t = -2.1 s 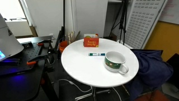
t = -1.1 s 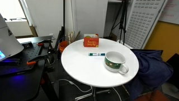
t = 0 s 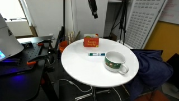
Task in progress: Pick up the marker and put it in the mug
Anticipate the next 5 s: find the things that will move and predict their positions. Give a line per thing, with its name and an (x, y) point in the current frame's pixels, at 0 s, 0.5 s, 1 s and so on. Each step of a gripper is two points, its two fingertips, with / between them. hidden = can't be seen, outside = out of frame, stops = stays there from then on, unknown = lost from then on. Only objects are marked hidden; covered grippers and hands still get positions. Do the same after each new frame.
gripper: (97, 18)/(94, 15) (99, 26)/(96, 22) (99, 34)/(97, 29) (99, 41)/(99, 35) (101, 48)/(101, 42) (99, 51)/(99, 44) (97, 53)/(97, 46) (97, 55)/(97, 49) (99, 58)/(99, 51) (100, 58)/(100, 54) (101, 57)/(101, 55)

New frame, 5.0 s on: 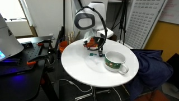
green and white marker: (97, 55) (98, 50) (99, 44) (100, 42) (103, 40) (105, 42) (107, 44) (110, 45) (115, 46) (120, 48) (125, 48)
gripper: (101, 57)/(101, 55) (102, 52)/(102, 51) (103, 46)/(103, 45) (105, 43)/(105, 42) (108, 41)/(108, 40) (110, 42)/(110, 41) (110, 46)/(111, 45) (114, 46)/(115, 45) (120, 47)/(121, 46) (125, 48)/(126, 47) (130, 48)/(131, 47)

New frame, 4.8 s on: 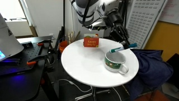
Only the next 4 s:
green and white marker: (123, 48) (126, 48) (116, 55) (112, 59) stops
gripper: (128, 48)/(129, 47) (132, 48)/(133, 47) (132, 47)/(135, 45) (130, 45)/(135, 42) (131, 42)/(136, 39) (132, 34)/(136, 31) (129, 27)/(131, 22) (123, 22)/(123, 17) (119, 17)/(117, 12)

